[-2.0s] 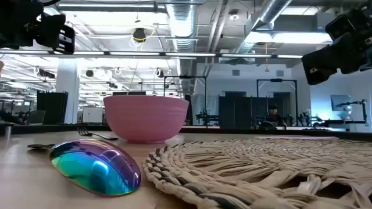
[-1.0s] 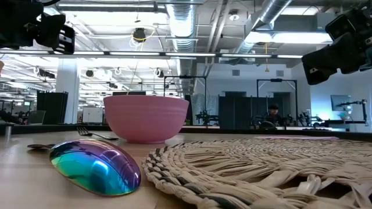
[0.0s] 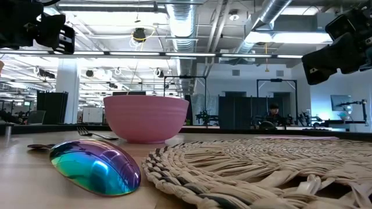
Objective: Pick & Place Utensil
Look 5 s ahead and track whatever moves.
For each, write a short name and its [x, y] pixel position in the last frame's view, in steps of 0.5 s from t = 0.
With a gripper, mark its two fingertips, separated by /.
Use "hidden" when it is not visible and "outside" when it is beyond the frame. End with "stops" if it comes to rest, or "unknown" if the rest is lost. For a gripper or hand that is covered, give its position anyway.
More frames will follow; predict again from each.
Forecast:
robot's left gripper: [68, 18]/[48, 9] [68, 18]/[48, 9] [68, 18]/[48, 9] [68, 19]/[49, 7] [68, 14]/[49, 2] [69, 3]/outside [93, 16]/[81, 4] outside [111, 3]/outside [111, 3]/outside [112, 7]/outside
robot's right gripper: [302, 61]/[302, 61] [302, 61]/[302, 61] [302, 61]/[302, 61] [302, 61]/[302, 61] [302, 61]/[302, 61] [302, 61]/[302, 61] [300, 19]/[300, 19] outside [209, 20]/[208, 23] [164, 86]/[160, 86] [167, 106]/[165, 105]

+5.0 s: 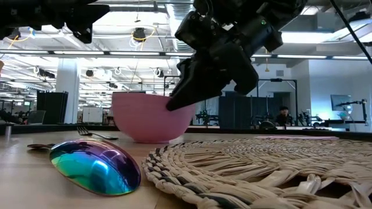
pink bowl: [153, 117] [163, 112] [175, 93] [234, 64] [310, 41] [335, 79] [330, 99] [337, 79] [353, 65] [360, 101] [360, 109]
woven round placemat: [273, 167] [273, 167] [273, 167] [273, 167] [273, 167] [274, 167] [278, 165] [286, 162] [292, 160] [292, 160] [294, 158]
robot's right gripper: [167, 106]/[165, 105] [164, 100]/[164, 100] [182, 79]/[182, 79] [245, 52]/[245, 52] outside outside outside outside outside outside outside

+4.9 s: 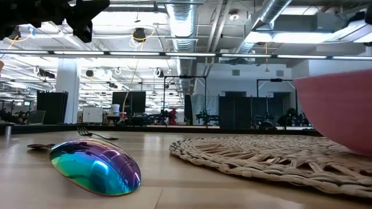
pink bowl: [360, 110] [356, 103] [356, 101] [358, 104] [360, 106] stops
metal fork: [96, 134] [96, 134] [96, 134] [96, 134] [96, 134] [96, 134] [96, 134] [96, 134] [96, 133] [95, 131] [128, 90]
robot's left gripper: [112, 1]/outside outside outside outside outside [150, 23]/[144, 16] [112, 89]/[108, 89] [94, 117]/[88, 119] [99, 129]/[92, 132] [97, 128]/[97, 128] [120, 102]/[120, 102]
robot's right gripper: outside outside outside outside outside outside [286, 39]/[286, 40] [271, 54]/[271, 56] [255, 51]/[256, 57] [253, 50]/[254, 55] [246, 40]/[248, 47]

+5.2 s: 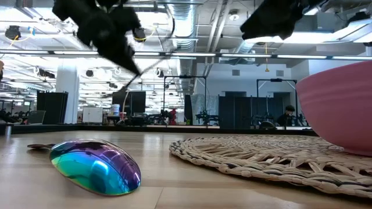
pink bowl: [360, 107] [360, 107] [360, 107] [360, 107] [360, 107] [360, 107] [360, 107] [360, 107] [360, 107] [352, 106] [341, 106]
metal fork: [141, 73] [170, 38] [177, 42] [177, 42] [178, 43] [179, 45] [209, 24] [281, 20] [344, 38] hidden hidden
robot's left gripper: [142, 72]/[142, 72] [175, 35]/[175, 34] [182, 37]/[182, 37] [182, 37]/[182, 37] [182, 38]/[182, 37] [183, 38]/[182, 36] [186, 15]/[185, 13] outside [246, 32]/[246, 32] [274, 74]/[274, 73] [286, 55]/[287, 51]
robot's right gripper: [240, 30]/[242, 37] [220, 9]/[222, 17] [185, 26]/[189, 31] [180, 19]/[182, 24] [182, 25]/[182, 25] [183, 27]/[183, 28] outside outside outside [370, 33]/[368, 34] [361, 40]/[360, 41]

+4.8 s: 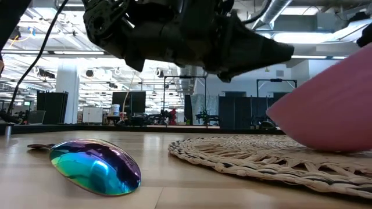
pink bowl: [340, 105] [343, 107] [353, 109] [358, 108] [362, 107] [361, 106] [360, 107] [358, 105] stops
robot's left gripper: [286, 53]/[287, 50] [284, 60]/[285, 57] [284, 62]/[285, 59] [306, 69]/[308, 66] [310, 77]/[312, 74] [310, 76]/[312, 74] [311, 72]/[313, 70] [307, 75]/[309, 73] [307, 74]/[309, 72] [302, 53]/[304, 50] [223, 34]/[221, 30]
robot's right gripper: [362, 43]/[359, 46] [368, 36]/[364, 39] outside outside outside outside outside outside outside outside/[360, 35] [317, 18]/[308, 36]

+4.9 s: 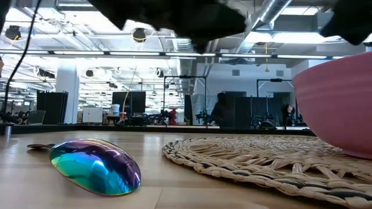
iridescent spoon: [89, 165] [89, 165] [89, 165] [106, 157] [132, 99] [158, 34] [172, 40] [174, 36] [173, 20] [202, 27] [223, 37]
robot's left gripper: [244, 27]/[243, 22] [139, 44]/[133, 38] [97, 120]/[67, 113] [91, 155]/[67, 153] [102, 116]/[99, 115] [154, 45]/[153, 45] [170, 45]/[170, 46] [171, 49]/[171, 49] [173, 39]/[173, 39] [201, 33]/[201, 33] [214, 48]/[214, 48]
robot's right gripper: [331, 15]/[319, 35] [284, 32]/[283, 46] [260, 23]/[260, 36] [260, 24]/[260, 37] [257, 48]/[257, 57] [236, 24]/[236, 41] [212, 18]/[212, 39] [210, 10]/[209, 29] outside outside outside/[254, 2]

